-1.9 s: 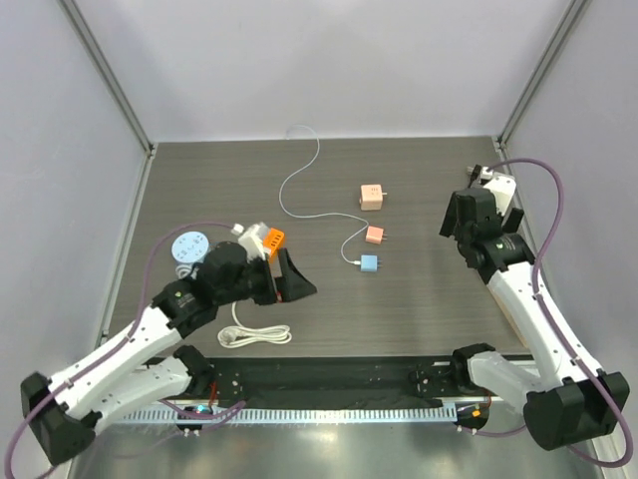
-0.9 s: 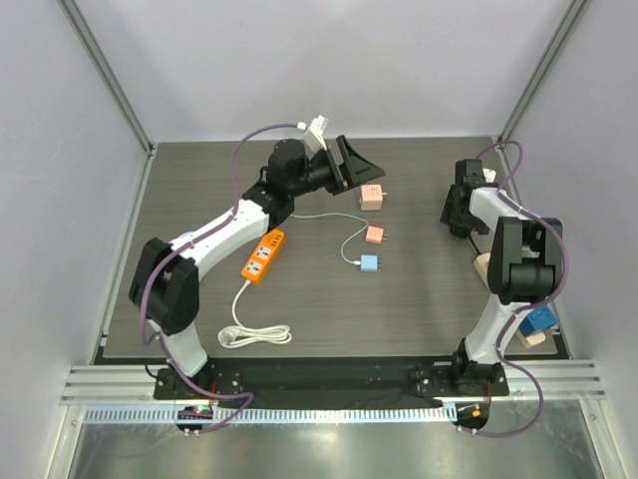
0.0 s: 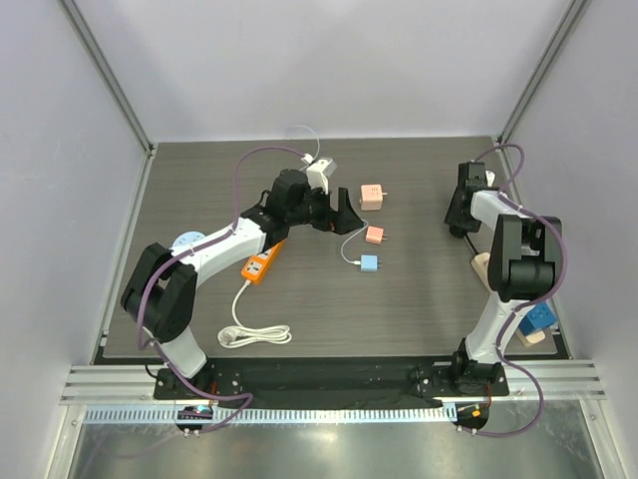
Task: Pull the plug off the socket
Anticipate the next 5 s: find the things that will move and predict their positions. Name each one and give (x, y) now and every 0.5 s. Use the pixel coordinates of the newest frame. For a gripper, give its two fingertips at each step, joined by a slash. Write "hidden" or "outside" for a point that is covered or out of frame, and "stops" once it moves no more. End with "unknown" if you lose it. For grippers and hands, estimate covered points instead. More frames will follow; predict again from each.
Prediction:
beige power strip with red sockets: (509, 300) (472, 263) (456, 241) (456, 241) (456, 241) (455, 241) (455, 242) (455, 242) (454, 242) (445, 242) (435, 242)
blue cube adapter: (537, 318) hidden hidden (477, 251) (477, 251) (474, 254) (474, 255) (474, 256) (472, 256) (460, 256) (445, 255)
white plug adapter: hidden (458, 237) (444, 212) (444, 212) (444, 212) (440, 213) (442, 214) (442, 214) (441, 214) (434, 214) (426, 213)
robot's right gripper: (451, 225)/(464, 229) (417, 198)/(426, 202) (410, 172)/(426, 179) (421, 171)/(451, 183) (450, 210)/(475, 228) (458, 218)/(478, 242) (477, 235)/(492, 258) (476, 236)/(488, 254) (473, 235)/(484, 254) (459, 235)/(472, 258) (444, 234)/(455, 257)

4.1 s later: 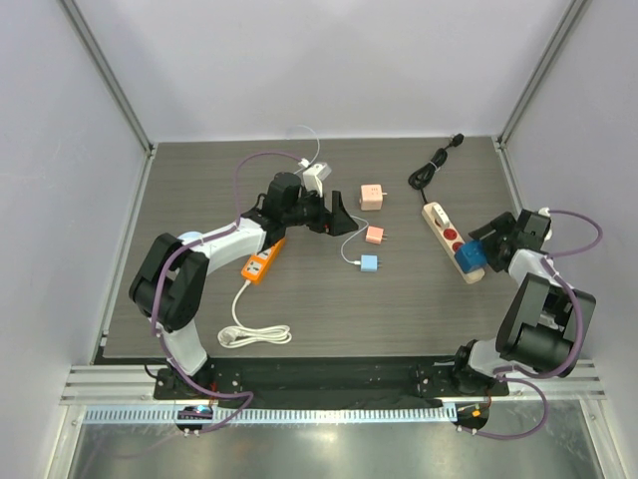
beige power strip with red sockets: (453, 242) (443, 242) (434, 242) stops
blue cube adapter: (471, 256) (456, 256) (444, 256) stops
white plug adapter: (440, 215) (432, 213) (426, 213) (429, 214) (429, 214) (429, 214) hidden hidden hidden hidden hidden
robot's left gripper: (338, 220)/(357, 225) (339, 221)/(358, 226) (340, 222)/(359, 226) (359, 225)/(376, 229) (400, 197)/(425, 200) (405, 210)/(431, 209) (412, 221)/(439, 221) (416, 221)/(437, 220) (426, 219)/(434, 219) stops
robot's right gripper: (470, 234)/(483, 255) (458, 235)/(470, 258) (437, 237)/(449, 260) (449, 231)/(470, 252) (452, 237)/(472, 256) (455, 238)/(474, 258) (450, 238)/(468, 257) (449, 238)/(467, 257) (446, 238)/(464, 256) (442, 233)/(458, 246) (438, 238)/(453, 249)

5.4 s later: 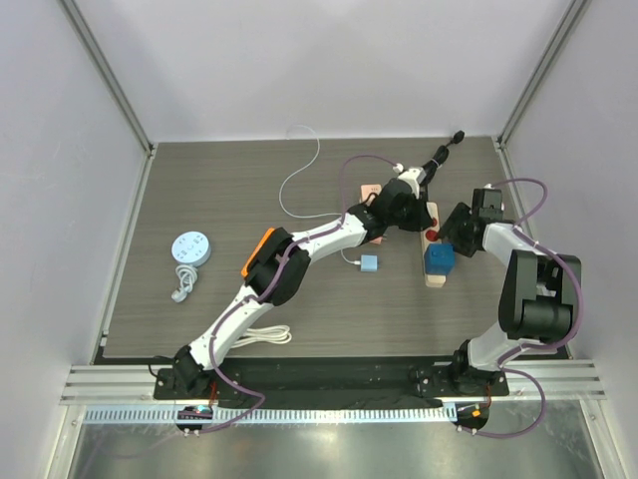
robot's left gripper: (428, 223)/(434, 224) (428, 223)/(434, 224) (428, 222)/(434, 221) (459, 200)/(459, 200) (420, 202)/(422, 202) (425, 220)/(426, 220) (422, 239)/(422, 239) (429, 242)/(429, 241) (428, 242)/(429, 242) (430, 242)/(430, 242) (436, 237)/(436, 237)
robot's right gripper: (437, 237)/(453, 248) (436, 237)/(452, 249) (436, 238)/(453, 249) (436, 238)/(453, 249) (436, 236)/(456, 248) (437, 215)/(458, 227) (428, 207)/(447, 216) (424, 210)/(440, 218) (421, 214)/(434, 219) (428, 216)/(434, 218) (440, 211)/(446, 213)

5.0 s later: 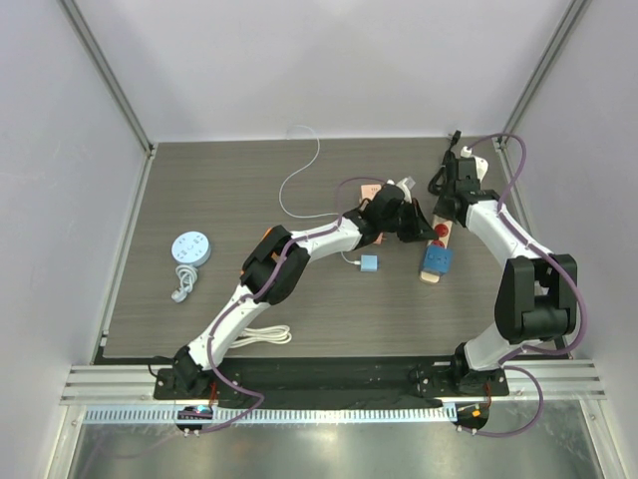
beige power strip with red sockets: (439, 241) (437, 242) (429, 246) stops
blue cube adapter: (437, 259) (436, 259) (424, 259) (422, 259) (422, 259) (422, 259) hidden hidden (422, 259) hidden hidden
white plug adapter: hidden hidden hidden (436, 210) (437, 212) (391, 233) (320, 255) (321, 259) (321, 264) stops
robot's left gripper: (436, 237)/(436, 237) (440, 240)/(442, 239) (441, 242)/(443, 242) (440, 244)/(441, 244) (423, 229)/(434, 226) (354, 188)/(368, 186) (272, 183)/(284, 177) (272, 175)/(282, 170) (273, 177)/(284, 171) (277, 178)/(288, 172) (331, 183)/(348, 183)
robot's right gripper: (440, 211)/(446, 213) (442, 212)/(448, 215) (439, 216)/(445, 219) (430, 205)/(436, 207) (440, 202)/(446, 205) (391, 231)/(397, 233) (314, 261)/(319, 261) (313, 259)/(318, 260) (313, 264)/(329, 266) (326, 256)/(347, 257) (393, 238)/(414, 243)

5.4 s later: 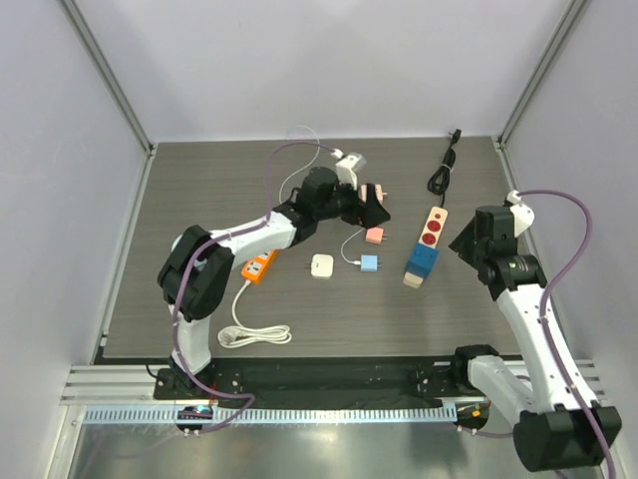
robot's left gripper: (370, 208)/(391, 217) (411, 234)/(434, 254) (409, 233)/(434, 252) (415, 240)/(443, 258) (412, 251)/(436, 268) (412, 252)/(431, 264) (407, 250)/(428, 259) (413, 252)/(434, 258) (415, 251)/(435, 256) (409, 249)/(429, 253) (406, 246)/(426, 250)
robot's right gripper: (458, 241)/(473, 252) (453, 254)/(462, 266) (450, 242)/(457, 254) (451, 241)/(459, 253) (448, 242)/(455, 253) (442, 240)/(450, 253) (435, 241)/(442, 254) (432, 239)/(437, 251) (435, 241)/(438, 249) (434, 241)/(436, 248) (431, 238)/(433, 245)

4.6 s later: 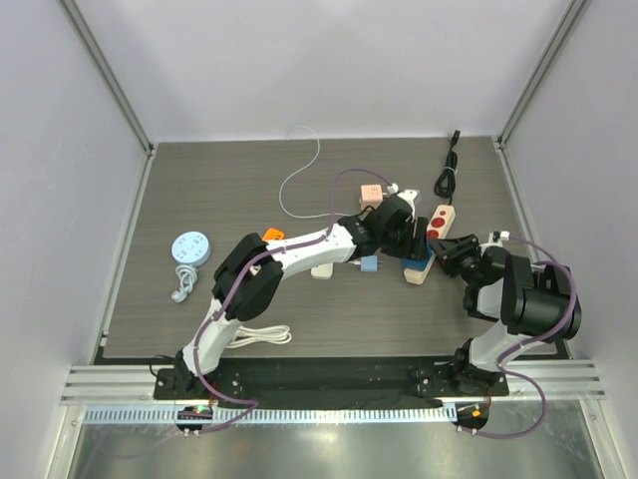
blue cube adapter: (417, 253) (418, 249) (419, 244) (406, 233) (389, 221) (372, 208) (332, 184) (323, 188) (325, 196) (321, 197) (317, 197)
robot's left gripper: (406, 249)/(426, 253) (407, 242)/(428, 246) (408, 239)/(430, 242) (407, 242)/(427, 251) (406, 194)/(428, 193) (364, 206)/(387, 209) (323, 186)/(341, 180) (317, 194)/(328, 185) (322, 196)/(333, 187) (314, 199)/(331, 189) (304, 195)/(327, 189)
robot's right gripper: (431, 241)/(433, 248) (431, 234)/(433, 241) (432, 229)/(434, 235) (431, 233)/(433, 239) (436, 242)/(439, 249) stops

